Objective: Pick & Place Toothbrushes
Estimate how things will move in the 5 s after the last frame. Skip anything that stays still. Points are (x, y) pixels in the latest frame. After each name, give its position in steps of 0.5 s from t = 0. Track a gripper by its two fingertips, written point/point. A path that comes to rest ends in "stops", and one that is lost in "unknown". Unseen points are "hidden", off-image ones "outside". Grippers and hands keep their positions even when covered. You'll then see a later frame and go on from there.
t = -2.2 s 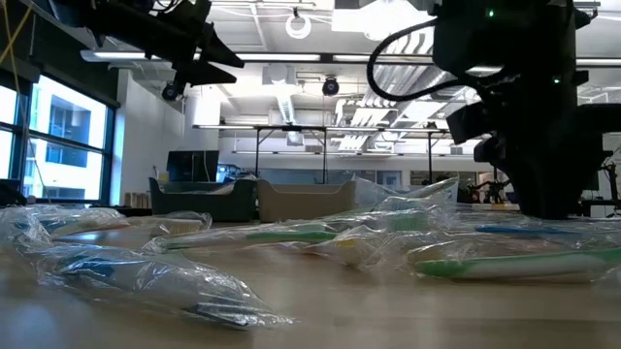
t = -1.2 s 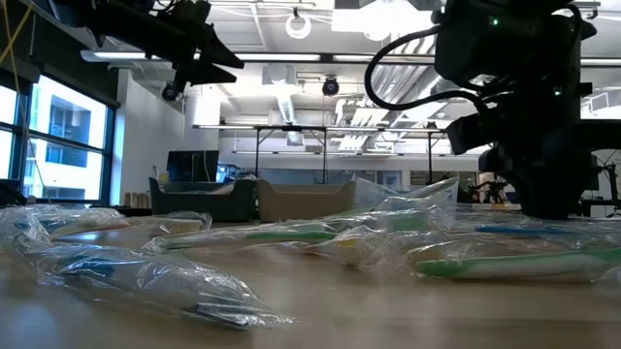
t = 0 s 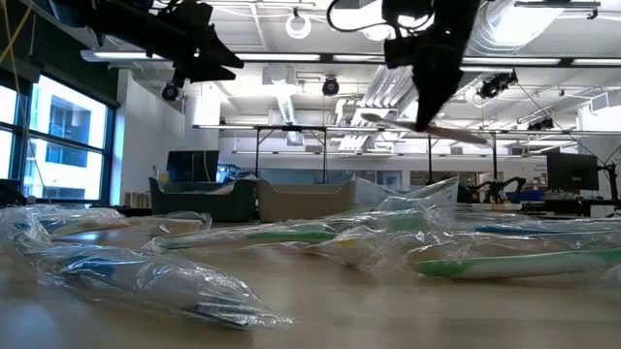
pale pink wrapped toothbrush: (425, 129) (363, 93) (344, 71) (332, 69) (331, 68) (329, 68) stops
robot's left gripper: (236, 77)/(244, 66) (242, 83)/(249, 71) (279, 68)/(285, 54) (298, 70)/(304, 57) (315, 67)/(319, 55) (321, 59)/(325, 46) (323, 57)/(326, 47) (325, 53)/(325, 52) stops
robot's right gripper: (421, 132)/(421, 132) (357, 94)/(357, 94) (341, 69)/(341, 69) (328, 69)/(328, 69) (329, 72)/(329, 72) (326, 69)/(326, 69) (324, 67)/(325, 68) (324, 68)/(325, 69) (323, 66)/(325, 68) (326, 51)/(331, 64) (365, 60)/(374, 69)

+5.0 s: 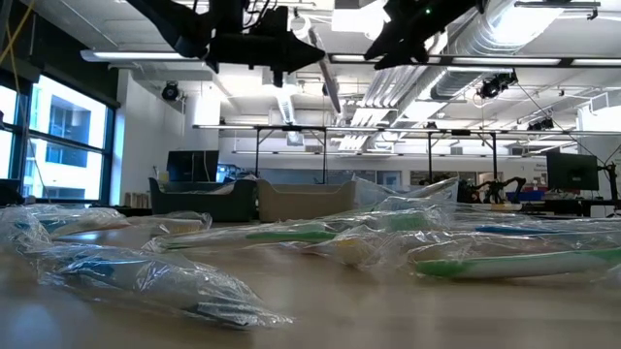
pale pink wrapped toothbrush: (325, 70) (314, 81) (299, 84) (264, 111) (226, 142) (204, 158) (204, 170) (210, 180) (215, 190) stops
robot's left gripper: (324, 54)/(324, 54) (313, 68)/(313, 68) (298, 72)/(299, 71) (270, 99)/(270, 98) (238, 128)/(238, 128) (223, 145)/(223, 145) (223, 157)/(223, 157) (223, 157)/(224, 157) (221, 157)/(227, 156) (241, 124)/(244, 123) (233, 89)/(233, 89)
robot's right gripper: (365, 60)/(374, 69) (383, 60)/(395, 64) (398, 76)/(411, 78) (404, 79)/(417, 81) (403, 79)/(417, 81) (403, 79)/(417, 81) (403, 79)/(417, 81) (403, 79)/(417, 81) (404, 80)/(417, 82) (390, 68)/(399, 75) (387, 65)/(395, 71)

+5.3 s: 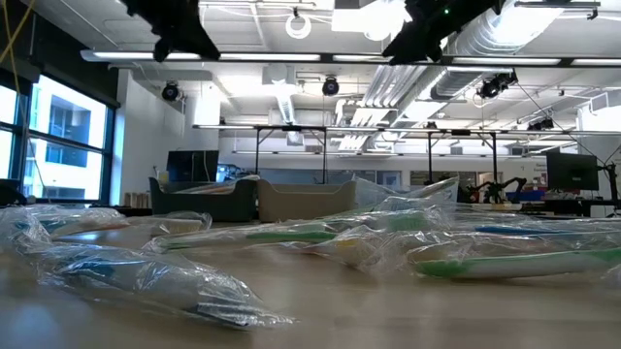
robot's left gripper: (221, 60)/(221, 60) (186, 47)/(186, 46) (176, 46)/(177, 46) (168, 75)/(168, 75) (125, 73)/(125, 73) (85, 71)/(85, 71) (86, 71)/(87, 71) (49, 112)/(73, 107) outside/(8, 154) outside outside
robot's right gripper: (382, 56)/(389, 64) (375, 46)/(381, 58) (369, 39)/(374, 52) (371, 46)/(377, 57) (372, 47)/(377, 57) (372, 47)/(377, 57) (372, 47)/(377, 56) (372, 48)/(378, 58) stops

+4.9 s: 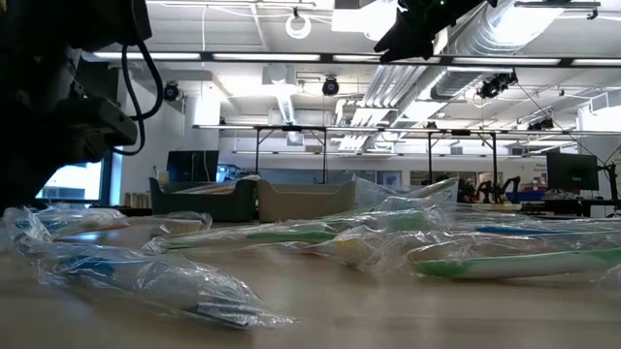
blue and white wrapped toothbrush: (29, 221) (25, 221) (14, 202) (43, 138) (83, 112) (125, 98) (166, 83) (188, 100) (211, 116) (234, 117) (252, 112)
robot's left gripper: outside outside outside (1, 138)/(4, 137) (137, 94)/(138, 91) (165, 91)/(166, 89) (174, 74)/(175, 73) (187, 90)/(188, 89) (214, 110)/(215, 109) (239, 116)/(240, 115) (255, 112)/(256, 111)
robot's right gripper: (374, 52)/(380, 61) (375, 53)/(381, 62) (375, 54)/(382, 63) (376, 55)/(381, 63) (375, 53)/(381, 62) (372, 48)/(379, 58) (367, 37)/(374, 48) (366, 35)/(377, 40) (373, 65)/(384, 66) (374, 92)/(385, 94) (392, 98)/(401, 100)

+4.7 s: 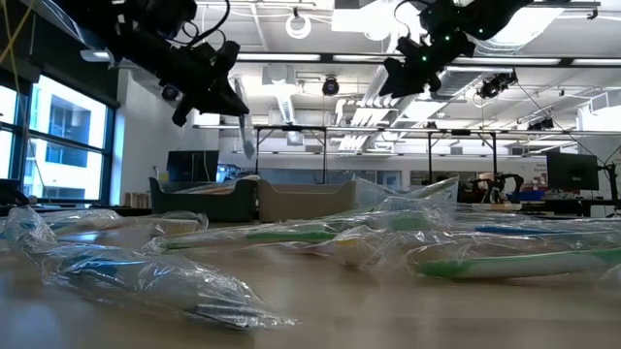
blue and white wrapped toothbrush: (244, 117) (258, 109) (278, 107) (293, 117) (300, 137) (300, 150) (297, 169) (301, 182) (306, 195) stops
robot's left gripper: (246, 113)/(247, 112) (260, 103)/(261, 102) (275, 104)/(276, 103) (295, 115)/(296, 114) (304, 134)/(305, 133) (304, 139)/(305, 138) (296, 165)/(297, 165) (296, 165)/(303, 163) (301, 159)/(311, 155) (307, 148)/(307, 148) (258, 124)/(258, 124)
robot's right gripper: (380, 94)/(392, 97) (398, 100)/(405, 101) (411, 103)/(413, 104) (413, 105)/(414, 105) (411, 114)/(412, 114) (406, 125)/(406, 125) (405, 124)/(406, 124) (405, 124)/(406, 124) (405, 124)/(406, 124) (399, 123)/(400, 123) (391, 121)/(391, 121)

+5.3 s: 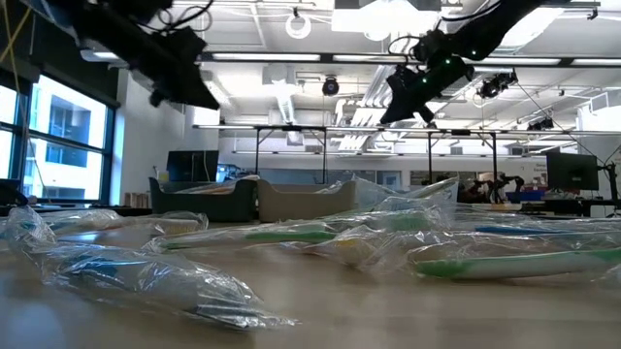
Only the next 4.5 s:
robot's left gripper: (222, 107)/(222, 107) (194, 104)/(194, 104) (193, 104)/(193, 104) (194, 103)/(194, 103) stops
robot's right gripper: (382, 122)/(382, 122) (359, 106)/(359, 107) (353, 96)/(353, 96) (346, 73)/(345, 74) (347, 59)/(347, 60) (344, 68)/(344, 69) (330, 87)/(331, 88) (333, 84)/(333, 85) (334, 83)/(335, 85) (334, 73)/(336, 85)

